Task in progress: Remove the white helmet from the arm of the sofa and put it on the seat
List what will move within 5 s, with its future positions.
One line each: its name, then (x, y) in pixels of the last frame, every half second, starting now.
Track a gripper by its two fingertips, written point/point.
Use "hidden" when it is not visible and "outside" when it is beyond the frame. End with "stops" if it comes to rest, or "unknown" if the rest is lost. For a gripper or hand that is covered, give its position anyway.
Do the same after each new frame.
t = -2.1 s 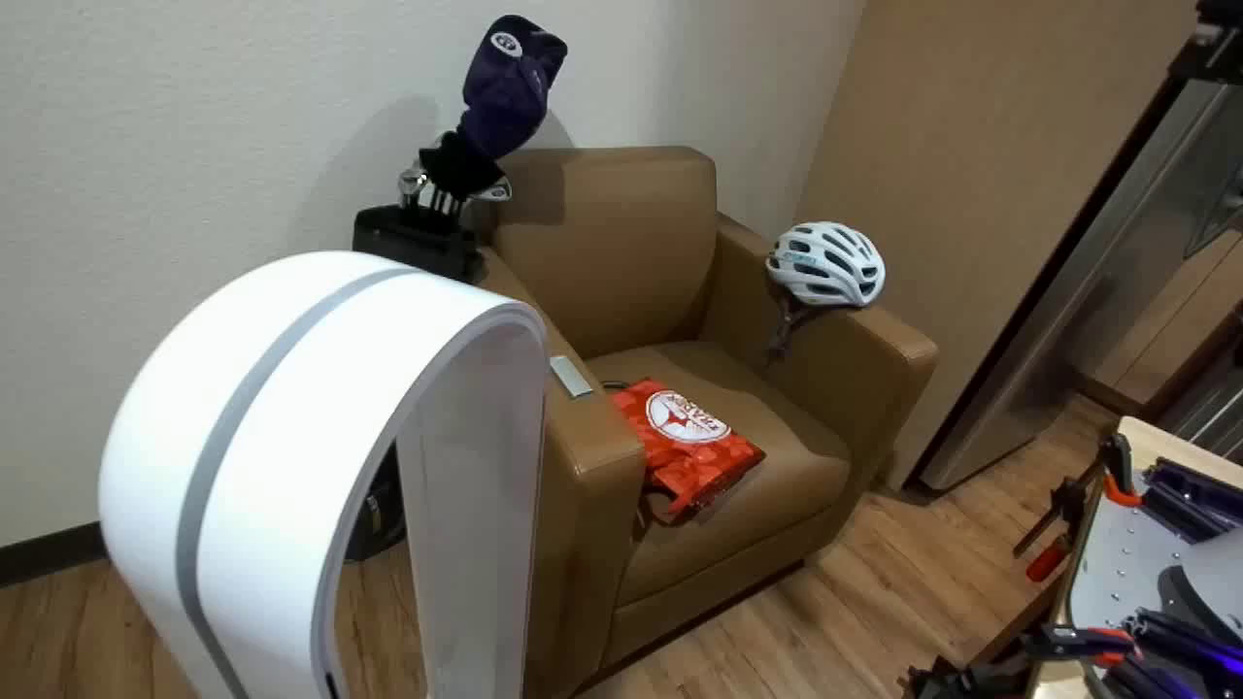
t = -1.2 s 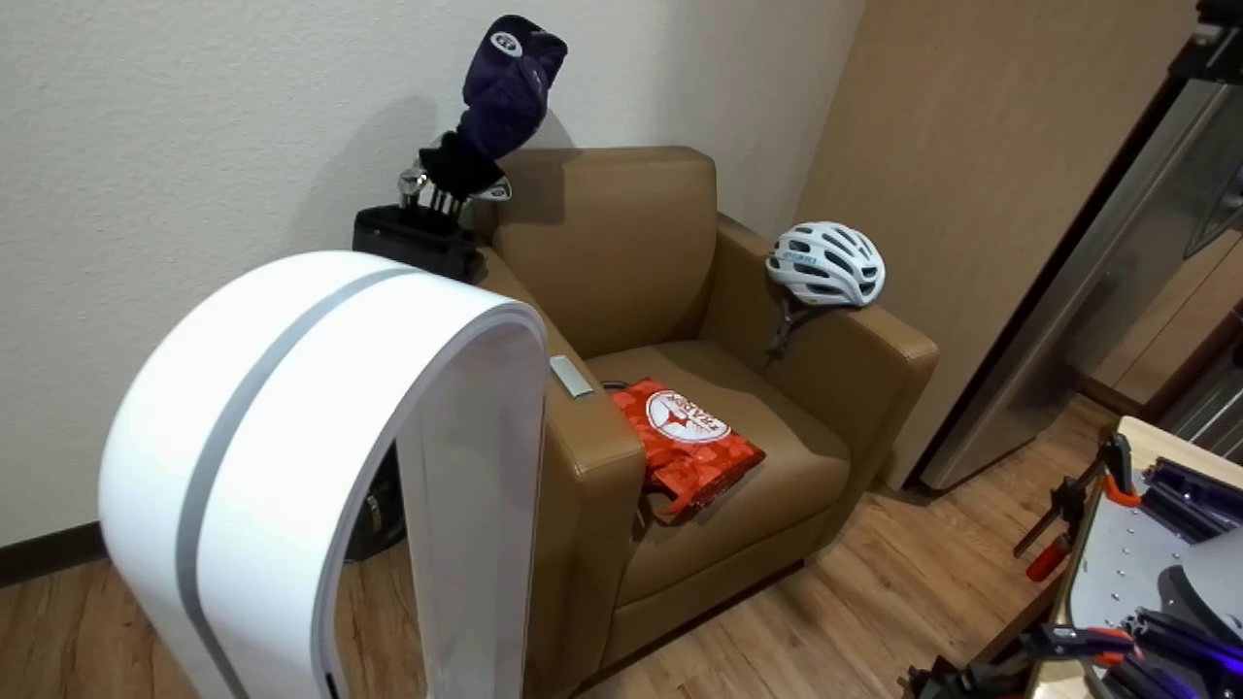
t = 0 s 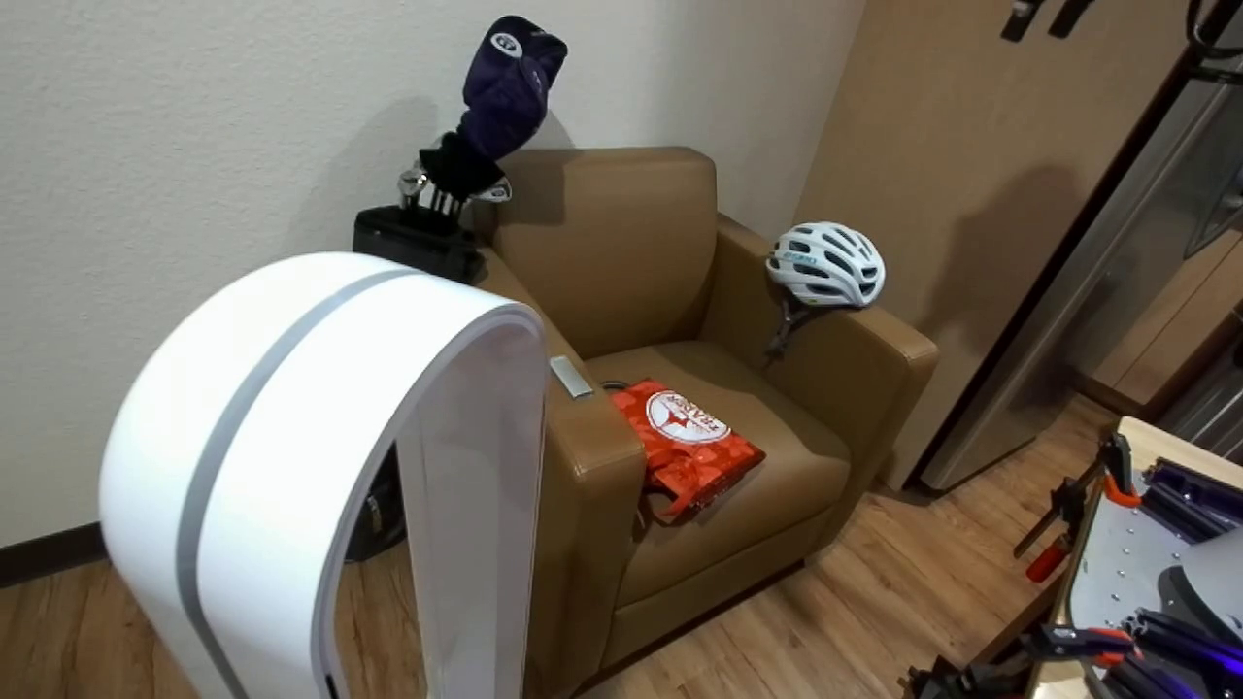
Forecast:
gripper: (1057, 35)/(1012, 39) (1001, 59)/(958, 59) (948, 134)/(905, 136) (940, 140)/(897, 141) (928, 174)/(883, 170) (907, 205)/(864, 208) (901, 204)/(859, 208) (900, 204)/(860, 209) (897, 205)/(857, 210) (852, 219)/(814, 225) (853, 222)/(816, 230)

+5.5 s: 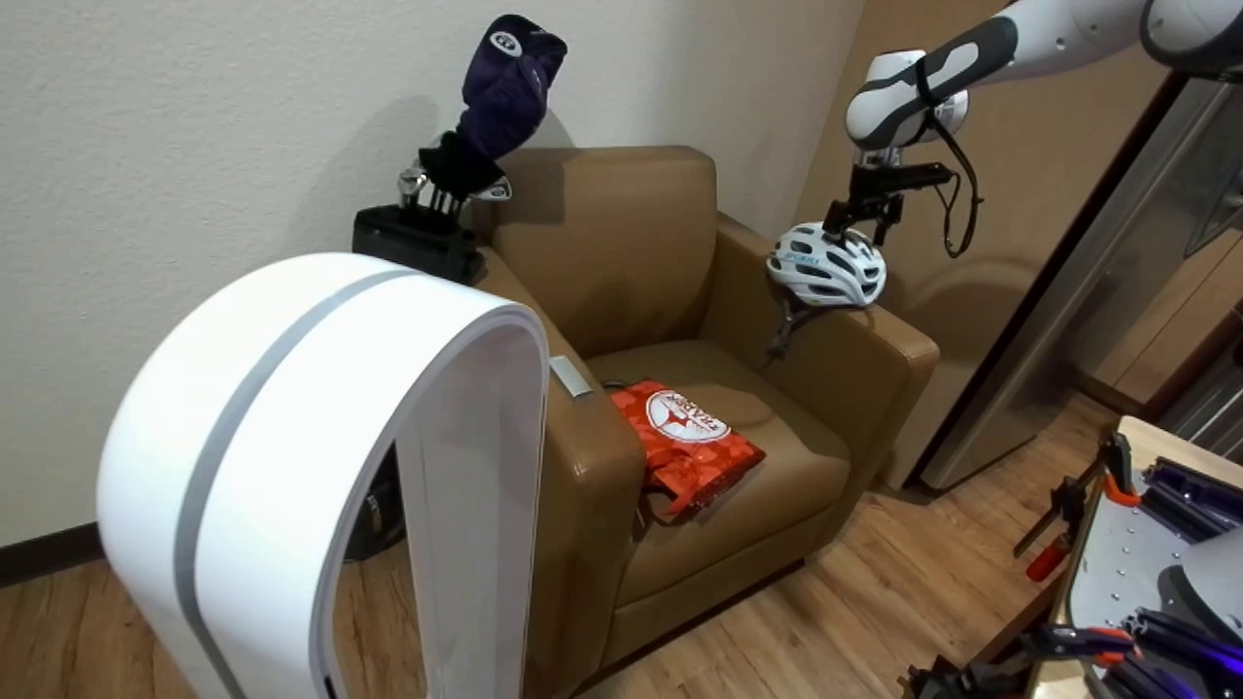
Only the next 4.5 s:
white bicycle helmet: (825, 266) (817, 262) (813, 259) (801, 252) (773, 278) (750, 324) (744, 351) (738, 379) stops
gripper: (876, 246)/(839, 253) (853, 241)/(831, 246) (851, 239)/(829, 244) (835, 222)/(814, 226) (803, 247)/(783, 251) (781, 304)/(762, 308) (775, 344)/(755, 349) (773, 362)/(753, 366) (779, 355)/(748, 360) (779, 333)/(747, 337)

